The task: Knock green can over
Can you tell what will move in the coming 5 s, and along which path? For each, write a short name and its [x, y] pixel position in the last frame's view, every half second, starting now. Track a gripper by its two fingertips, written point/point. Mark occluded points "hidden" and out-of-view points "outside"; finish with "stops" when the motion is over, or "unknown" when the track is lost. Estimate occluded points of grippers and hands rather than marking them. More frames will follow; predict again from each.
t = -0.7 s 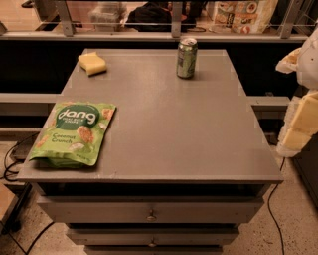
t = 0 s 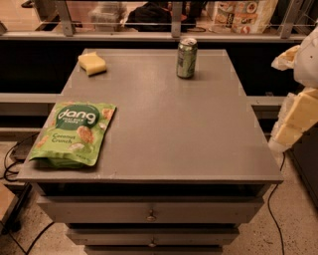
robot gripper: [274, 147]/[273, 65] [256, 137]/[263, 64] [230, 124]/[244, 58] [220, 117]/[235, 53] [209, 110]/[228, 50] [196, 100]/[220, 47] [180, 88]/[211, 47] [173, 80]/[208, 50] [169, 72]/[207, 49] [168, 66]/[207, 46] [166, 65]/[204, 46]

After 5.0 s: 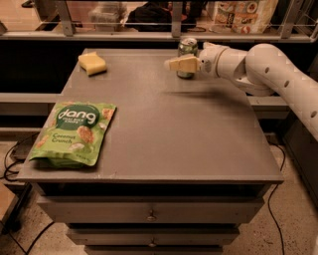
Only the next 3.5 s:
green can: [187, 58] [183, 59] [180, 60] [182, 64] [191, 73] [194, 83] [196, 92] [197, 99]
robot gripper: [166, 65]/[204, 46] [168, 61]/[185, 50] [168, 62]/[177, 54] [170, 69]/[178, 60] [181, 82]/[187, 72] [186, 94]/[190, 82] [190, 106]/[193, 93] [193, 115]/[195, 100]

